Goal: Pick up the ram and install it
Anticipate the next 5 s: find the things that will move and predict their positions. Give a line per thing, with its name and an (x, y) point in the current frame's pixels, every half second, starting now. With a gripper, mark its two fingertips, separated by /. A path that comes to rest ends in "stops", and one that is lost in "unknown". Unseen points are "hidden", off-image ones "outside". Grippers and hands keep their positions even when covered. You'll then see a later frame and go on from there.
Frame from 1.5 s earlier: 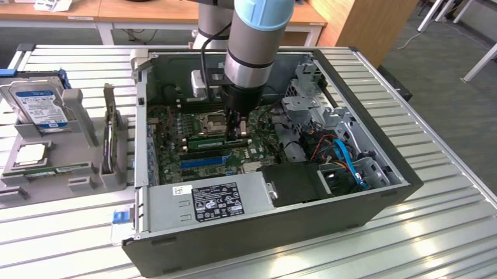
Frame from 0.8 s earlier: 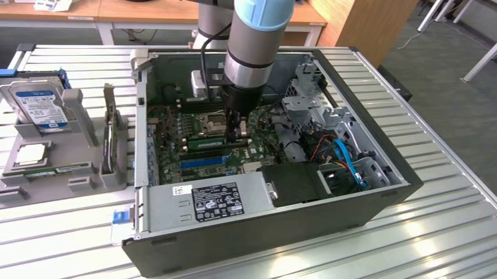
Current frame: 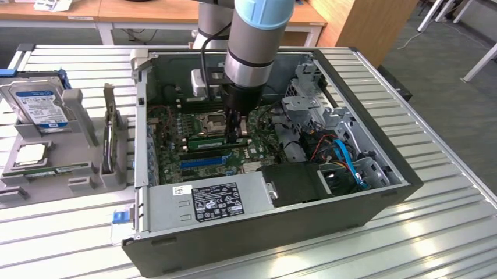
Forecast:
black robot gripper: (231, 143)/(230, 136) (233, 135)/(231, 129) (233, 129)/(232, 123) (234, 125)/(232, 118) (234, 121)/(233, 114) (235, 117)/(233, 110) (236, 112)/(234, 105) (237, 108)/(235, 102) stops

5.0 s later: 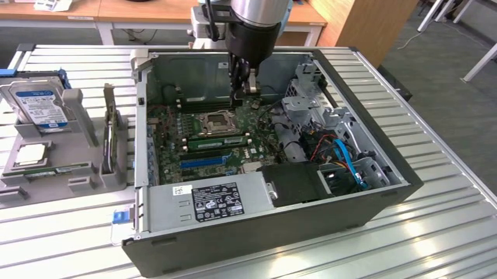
black robot gripper: (236, 105)/(235, 103) (236, 105)/(235, 103) (236, 105)/(235, 103) (240, 105)/(240, 103) (245, 105)/(244, 103) (249, 105)/(248, 102) (250, 106)/(249, 104) (250, 107)/(249, 105) stops

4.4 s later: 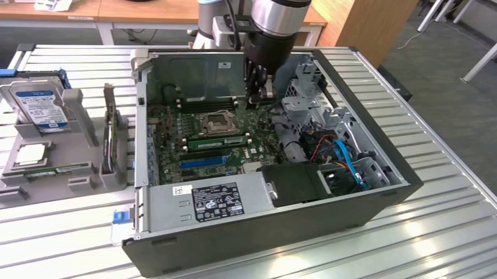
black robot gripper: (251, 109)/(250, 107) (250, 111)/(250, 108) (250, 112)/(249, 110) (249, 113)/(249, 111) (249, 115)/(248, 112) (249, 116)/(248, 113) (248, 117)/(248, 115) (248, 119)/(247, 117) (248, 121)/(247, 119) (247, 123)/(247, 121) (247, 125)/(246, 123)

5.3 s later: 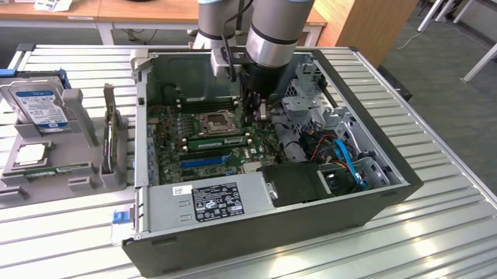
black robot gripper: (246, 126)/(245, 124) (246, 128)/(245, 126) (246, 129)/(245, 127) (245, 131)/(245, 129) (245, 132)/(245, 130) (245, 133)/(244, 131) stops

